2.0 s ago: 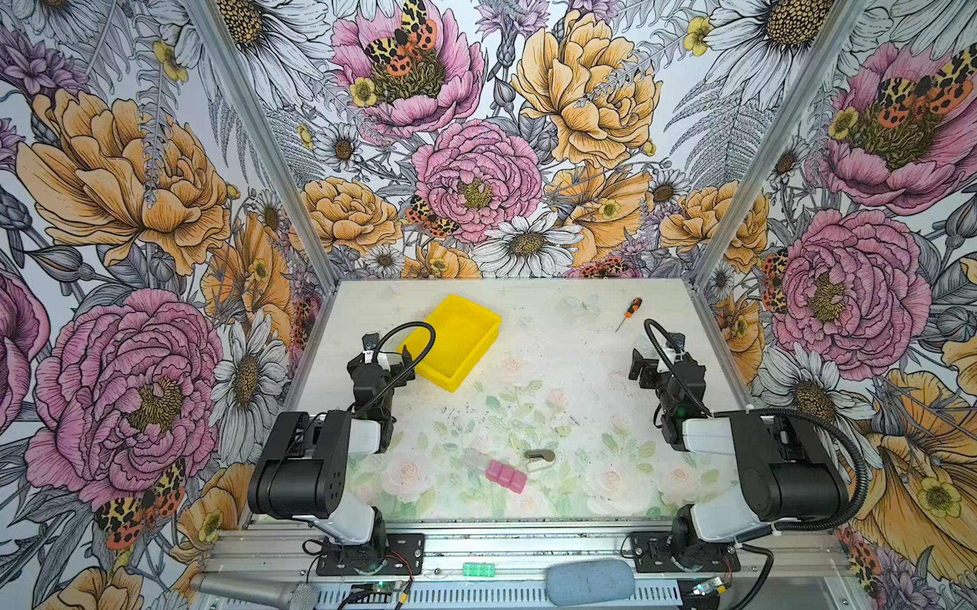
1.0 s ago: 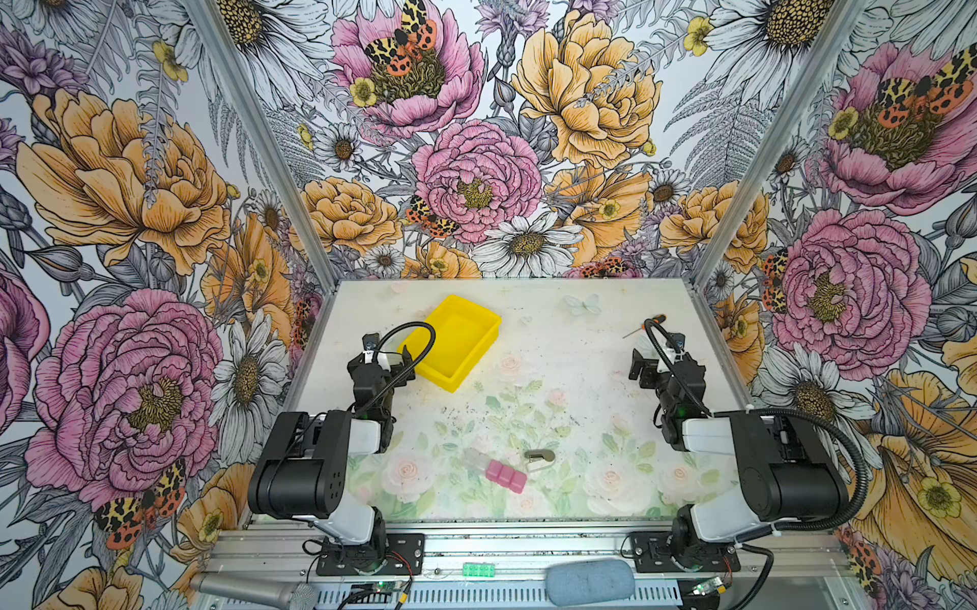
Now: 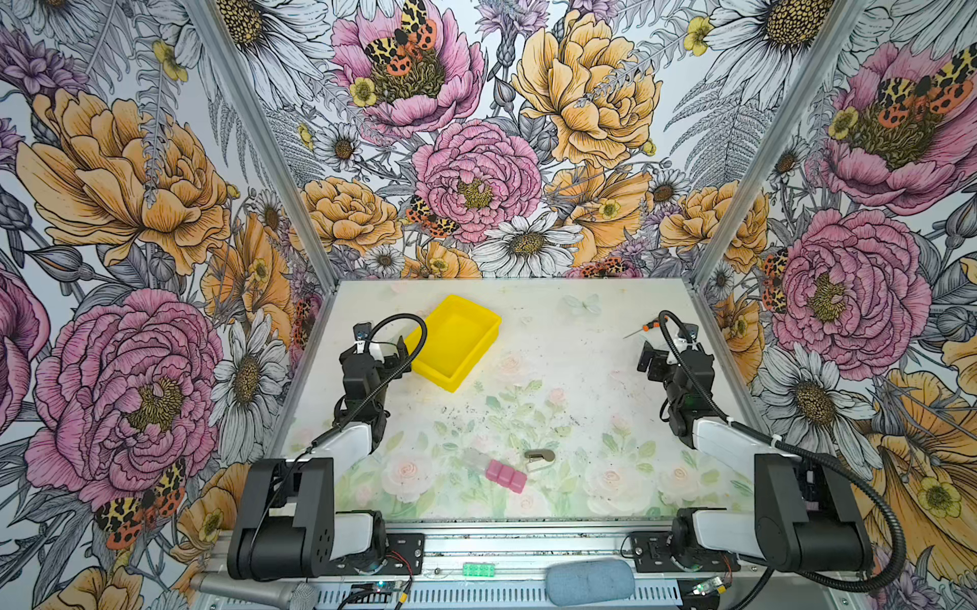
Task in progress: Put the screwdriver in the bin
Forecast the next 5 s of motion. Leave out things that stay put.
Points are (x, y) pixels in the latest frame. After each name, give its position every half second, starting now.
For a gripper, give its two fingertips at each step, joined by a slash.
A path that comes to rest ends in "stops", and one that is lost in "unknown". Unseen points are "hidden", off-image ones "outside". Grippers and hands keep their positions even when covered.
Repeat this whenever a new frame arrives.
orange and black screwdriver: (652, 326) (652, 326) (652, 326) (652, 326) (652, 326) (652, 326) (652, 327) (653, 331) (655, 333) (654, 335) (636, 345)
left gripper: (379, 345)/(403, 345) (377, 340)/(400, 342) (384, 334)/(407, 336) (388, 325)/(411, 326) (381, 321)/(404, 323) (375, 319)/(397, 321) (370, 323)/(393, 324) stops
right gripper: (644, 346)/(667, 349) (653, 319)/(672, 326) (645, 316)/(664, 332) (644, 309)/(663, 331) (644, 311)/(666, 335) (643, 313)/(667, 338) (643, 317)/(667, 338) (646, 322)/(664, 337) (650, 326)/(663, 337) (651, 329)/(661, 338) (633, 337)/(644, 345)

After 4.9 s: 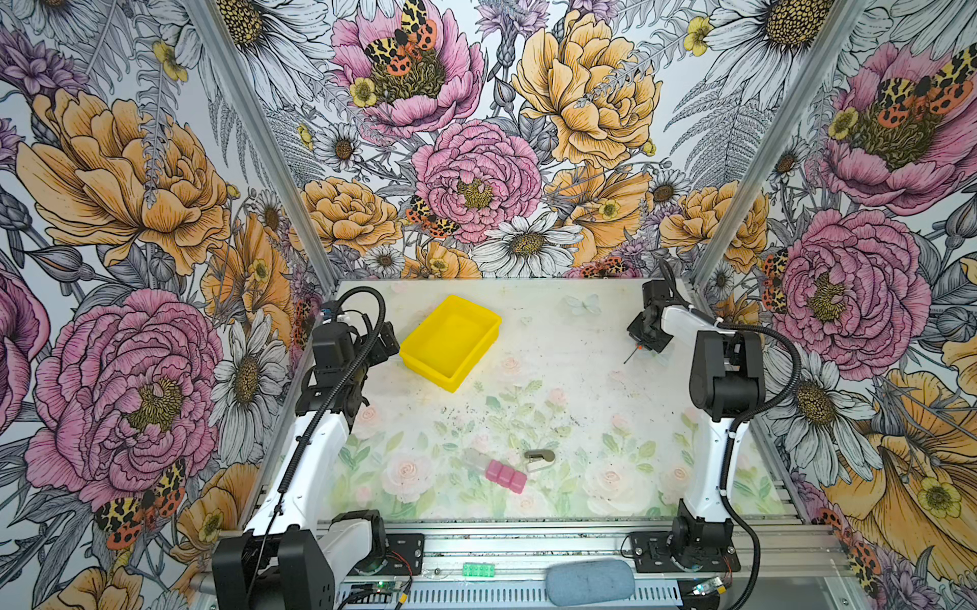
orange and black screwdriver: (640, 345) (614, 348) (578, 346) (533, 349) (493, 342) (461, 335) (455, 334) (455, 334) (452, 344) (438, 347) (438, 348)
left gripper: (368, 326)/(391, 328) (374, 331)/(397, 332) (377, 332)/(400, 334) (379, 338)/(401, 339) (379, 346)/(403, 347) (377, 352)/(401, 354) (378, 355)/(403, 357) (380, 358)/(404, 360) (380, 358)/(405, 360) (376, 357)/(401, 359) (371, 361)/(395, 363)
right gripper: (637, 337)/(647, 345) (609, 339)/(621, 345) (573, 336)/(584, 341) (528, 339)/(539, 343) (489, 331)/(499, 336) (456, 326)/(467, 331) (452, 325)/(463, 329) (452, 325)/(463, 329) (452, 322)/(464, 332) (454, 321)/(469, 331) (493, 317)/(507, 329)

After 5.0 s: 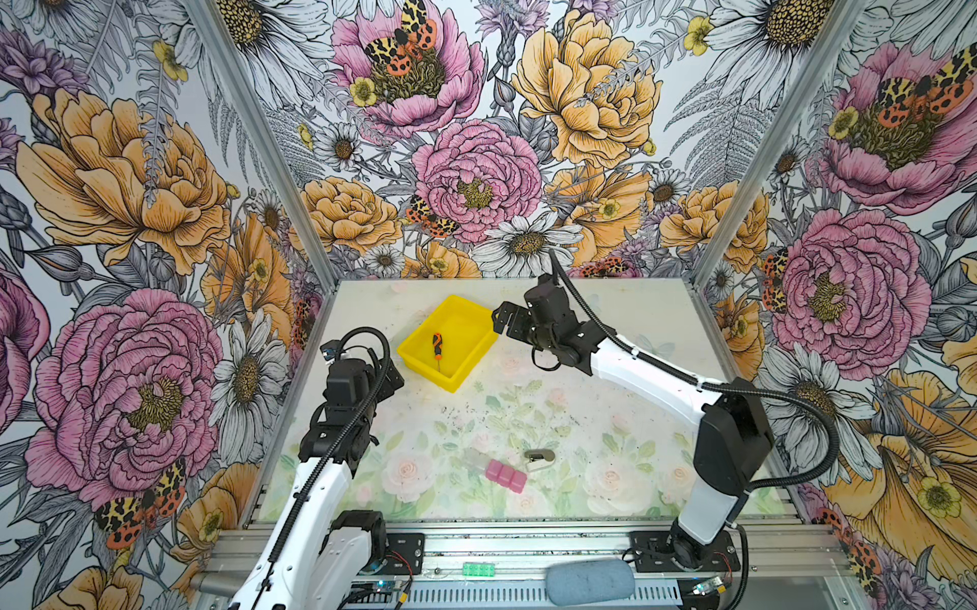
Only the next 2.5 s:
left gripper: (371, 361)/(395, 363) (383, 377)/(408, 378) (379, 368)/(403, 368) (381, 360)/(406, 360) stops
right gripper: (493, 317)/(507, 329) (595, 349)/(617, 354) (642, 366)/(665, 368) (639, 356)/(663, 356) stops

